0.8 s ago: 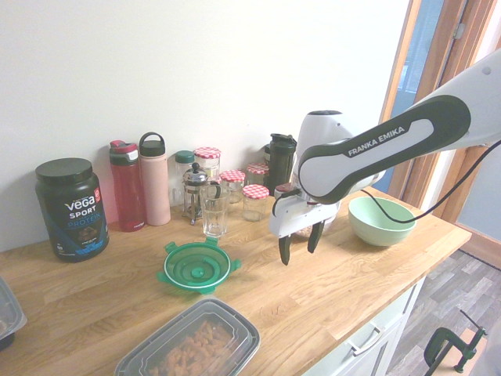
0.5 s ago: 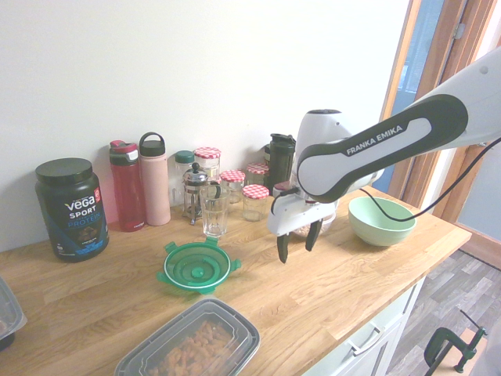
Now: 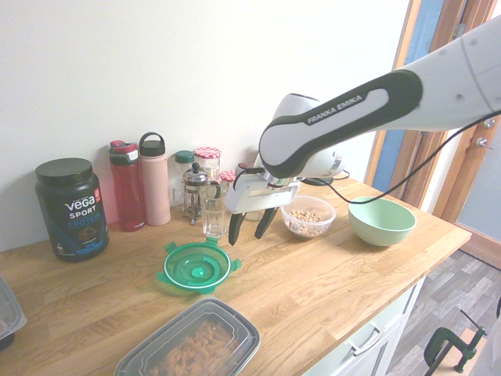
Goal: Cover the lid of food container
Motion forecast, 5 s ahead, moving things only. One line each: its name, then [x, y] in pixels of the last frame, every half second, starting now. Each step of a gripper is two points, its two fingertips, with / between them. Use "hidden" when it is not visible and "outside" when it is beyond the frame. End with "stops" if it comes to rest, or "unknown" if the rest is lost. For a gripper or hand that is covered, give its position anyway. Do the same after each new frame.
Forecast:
green plastic lid: [198, 267] [198, 267] [198, 267] [198, 268] [197, 268] [196, 269] [193, 268] [193, 258] [241, 219] [303, 178] [320, 160]
gripper: [258, 234]/[234, 240] [234, 241]/[213, 244] [225, 249]/[203, 245] [225, 256]/[203, 248] [221, 263]/[201, 254] [220, 266]/[202, 258] [218, 267]/[210, 263] [214, 254]/[212, 254] [260, 201]/[260, 201] [316, 154]/[316, 154] [335, 128]/[335, 128]

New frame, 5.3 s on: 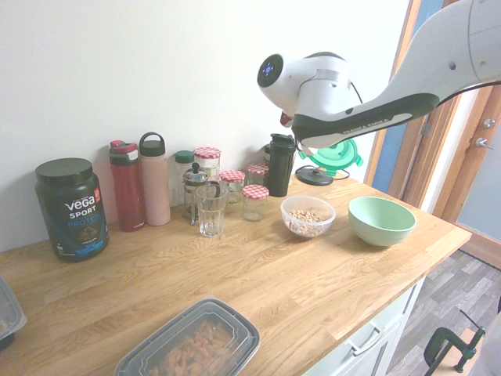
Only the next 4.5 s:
green plastic lid: [330, 149] [324, 158] [321, 178] [321, 187] [320, 193] [316, 193] [311, 191] [310, 193] hidden hidden
gripper: [330, 129]/[330, 129] [323, 137]/[323, 137] [326, 159]/[326, 159] [324, 168]/[324, 168] [325, 169]/[325, 169] [324, 171]/[324, 171] [317, 167]/[317, 167] [316, 168]/[316, 168] [313, 178]/[313, 178] [312, 185]/[307, 197]

